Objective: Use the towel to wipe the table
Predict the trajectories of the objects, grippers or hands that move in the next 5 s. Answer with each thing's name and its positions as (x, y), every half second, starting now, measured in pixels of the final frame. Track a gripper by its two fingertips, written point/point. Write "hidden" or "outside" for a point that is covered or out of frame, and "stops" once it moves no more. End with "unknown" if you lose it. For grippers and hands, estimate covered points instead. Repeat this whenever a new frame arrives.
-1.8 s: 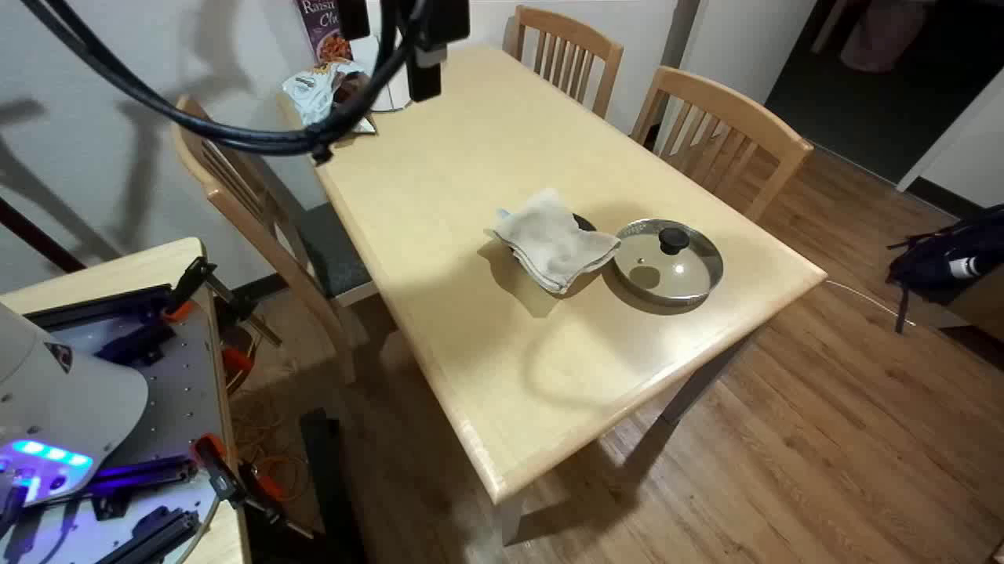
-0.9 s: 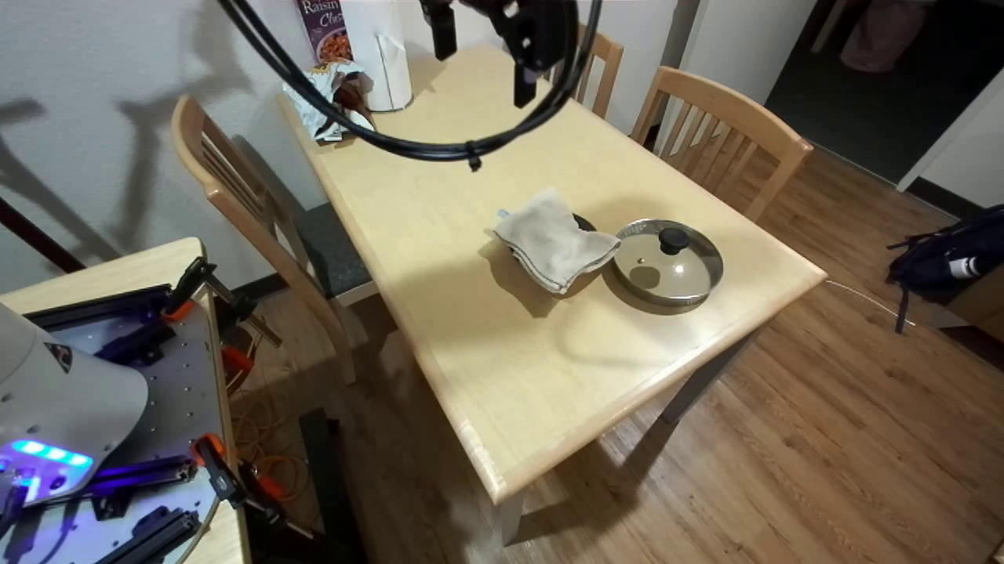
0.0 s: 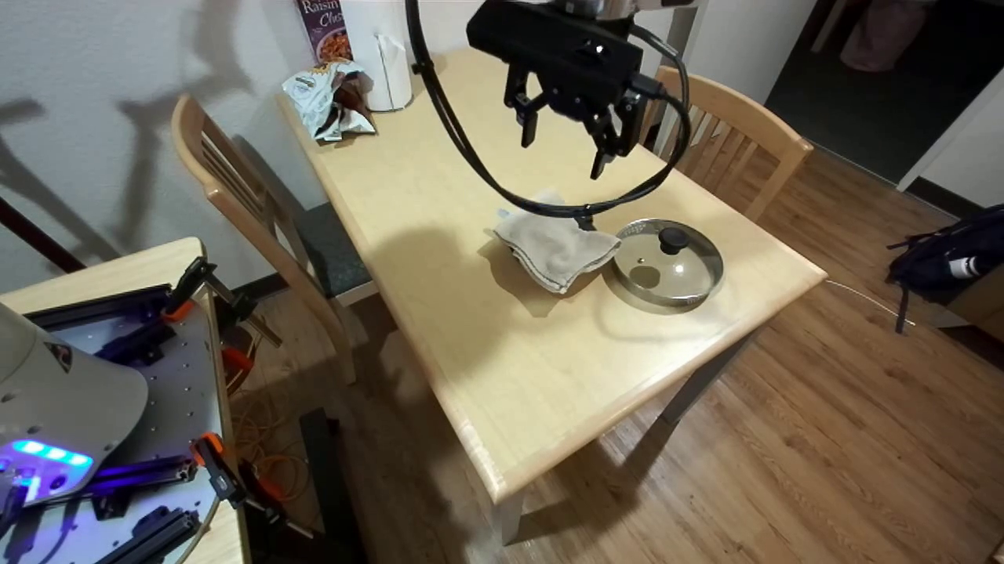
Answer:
gripper: (592, 176)/(530, 146) (608, 148)/(550, 141) (604, 159)/(550, 153) (562, 174)/(514, 169) (579, 180)/(533, 183) (572, 196)/(536, 210) (569, 198)/(537, 214) (571, 215)/(535, 228) (564, 226)/(532, 235) (558, 230)/(543, 235) (562, 229)/(543, 234)

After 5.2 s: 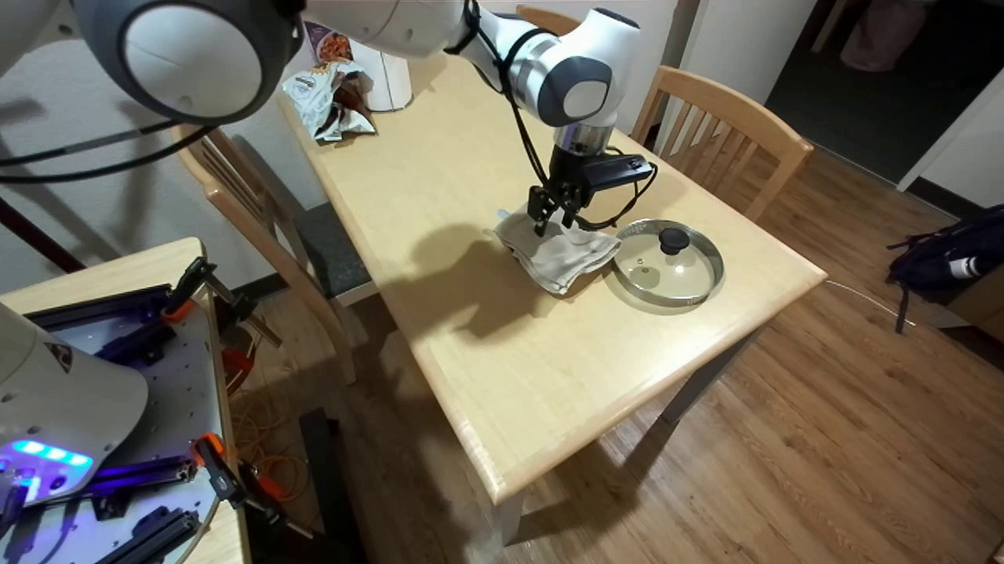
beige towel: (554, 244) (554, 245) (554, 246) (554, 244) (554, 243) (554, 243) (555, 233) (556, 224) (556, 203) (545, 159) (513, 167)
gripper: (565, 228)/(540, 235) (571, 227)/(537, 237) (565, 235)/(539, 242) (563, 228)/(554, 230) (567, 219)/(559, 222) (567, 229)/(542, 235) (556, 240)/(543, 242) (552, 243)/(549, 244) (566, 175)/(563, 176) (555, 134)/(552, 135) (516, 160)/(514, 161)

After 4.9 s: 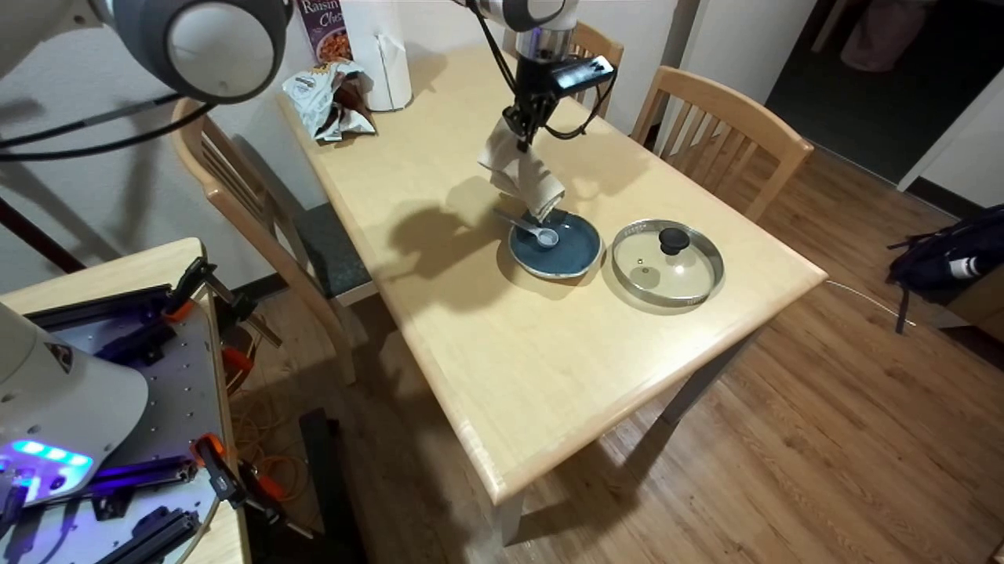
beige towel: (519, 168) (497, 165) (488, 156) (479, 148) (533, 152) (529, 149) (520, 158) (510, 168) (502, 179) (485, 189) (455, 191)
gripper: (525, 151)/(523, 151) (499, 153)/(498, 154) (479, 127)/(477, 127) (481, 127)/(479, 128) (536, 129)/(534, 129) (532, 127)/(529, 128) (545, 134)/(543, 136) (516, 141)/(515, 142) (503, 183)/(502, 185) (486, 189)/(485, 191) (449, 187)/(449, 188)

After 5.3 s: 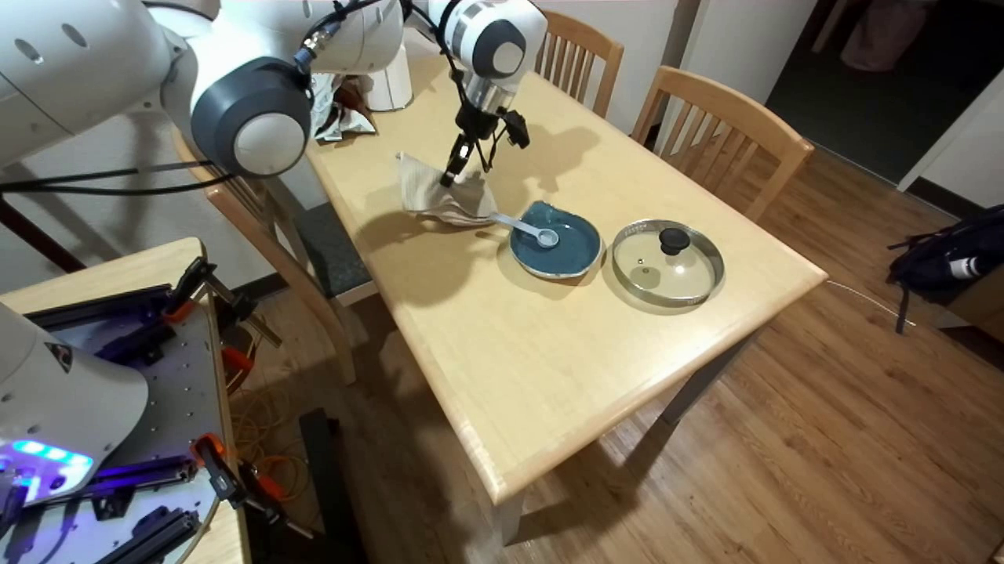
beige towel: (445, 191) (447, 193) (447, 193) (455, 196) (473, 204) (501, 201) (532, 193) (539, 193) (532, 193) (488, 190) (444, 187)
gripper: (446, 185)/(445, 186) (449, 182)/(449, 183) (449, 182)/(449, 183) (456, 184)/(456, 185) (471, 204)/(471, 205) (504, 205)/(504, 206) (531, 189)/(531, 191) (538, 184)/(538, 186) (531, 185)/(531, 186) (500, 201)/(501, 203) (447, 190)/(448, 191)

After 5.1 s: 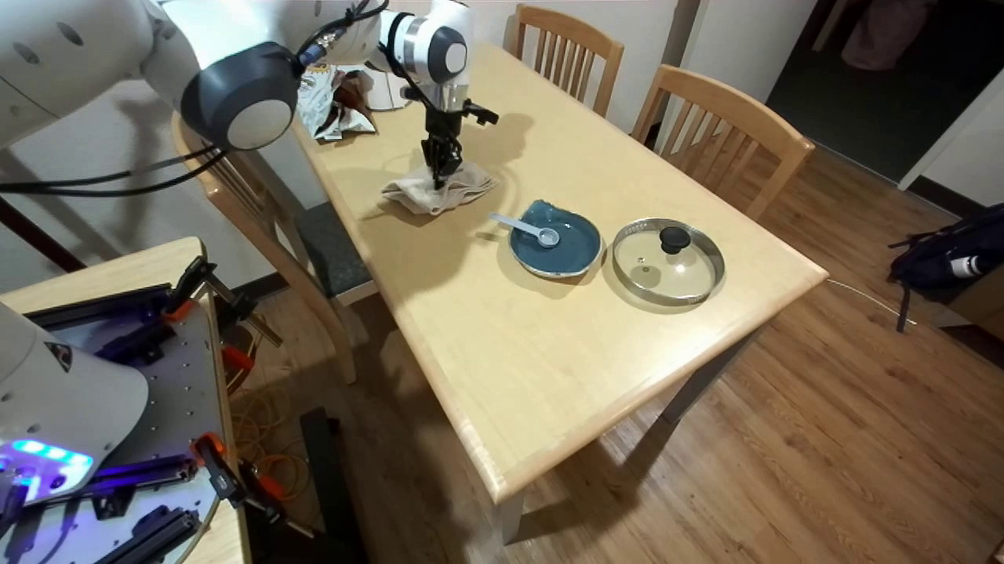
beige towel: (438, 186) (436, 204) (446, 215) (475, 215) (504, 216) (496, 218) (463, 221) (430, 224) (431, 228) (438, 232) (445, 232)
blue ceramic bowl: (555, 243) (555, 243) (558, 244) (566, 247) (573, 250) stops
light blue measuring spoon: (529, 230) (529, 230) (535, 232) (549, 235) (564, 238) stops
gripper: (438, 190)/(439, 191) (419, 206)/(420, 207) (451, 219)/(453, 220) (513, 226)/(514, 227) (527, 225)/(528, 226) (506, 215)/(508, 216) (474, 225)/(476, 226) (433, 226)/(435, 227) (433, 229)/(435, 230) (440, 232)/(442, 232) (446, 230)/(447, 231)

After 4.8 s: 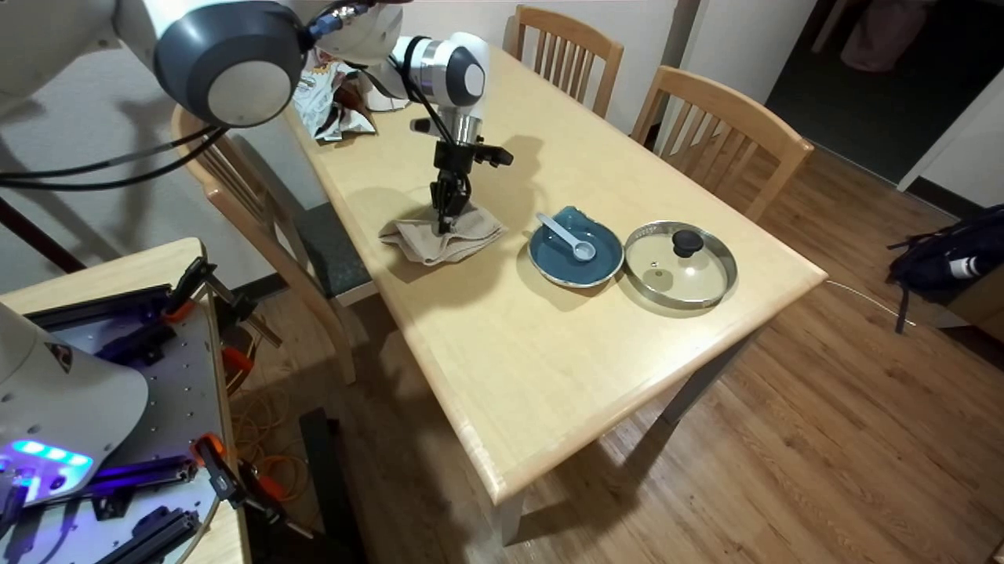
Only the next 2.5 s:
gripper: (443, 233)/(444, 234) (448, 228)/(449, 229) (448, 228)/(449, 229) (448, 227)/(453, 231) (459, 190)/(473, 199) (456, 179)/(471, 192)

